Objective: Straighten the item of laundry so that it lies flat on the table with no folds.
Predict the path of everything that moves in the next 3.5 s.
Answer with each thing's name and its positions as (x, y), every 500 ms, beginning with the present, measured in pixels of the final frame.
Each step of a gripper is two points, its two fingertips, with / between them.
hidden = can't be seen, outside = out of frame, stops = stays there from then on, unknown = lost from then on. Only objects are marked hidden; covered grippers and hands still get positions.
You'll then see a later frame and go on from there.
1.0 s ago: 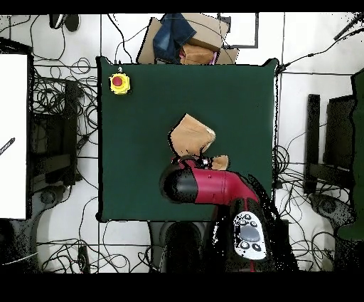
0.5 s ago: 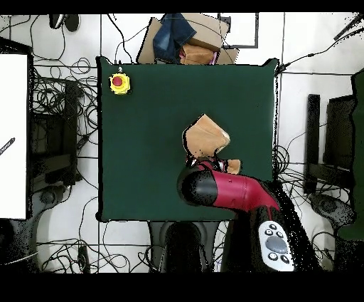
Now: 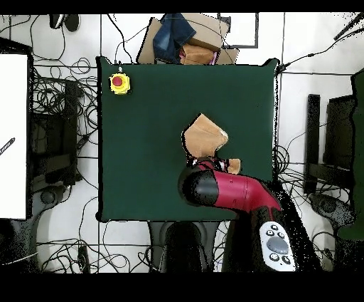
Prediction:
tan cloth: (209, 144) (207, 144) (204, 144) (202, 143) (201, 143) (196, 141) (192, 142) (192, 142)
gripper: (210, 158)/(210, 158) (208, 158)/(208, 158) (204, 158)/(204, 158) (202, 158)/(202, 158) (201, 157)/(202, 157) (196, 156)/(196, 156) (192, 156)/(192, 156) (191, 156)/(191, 156)

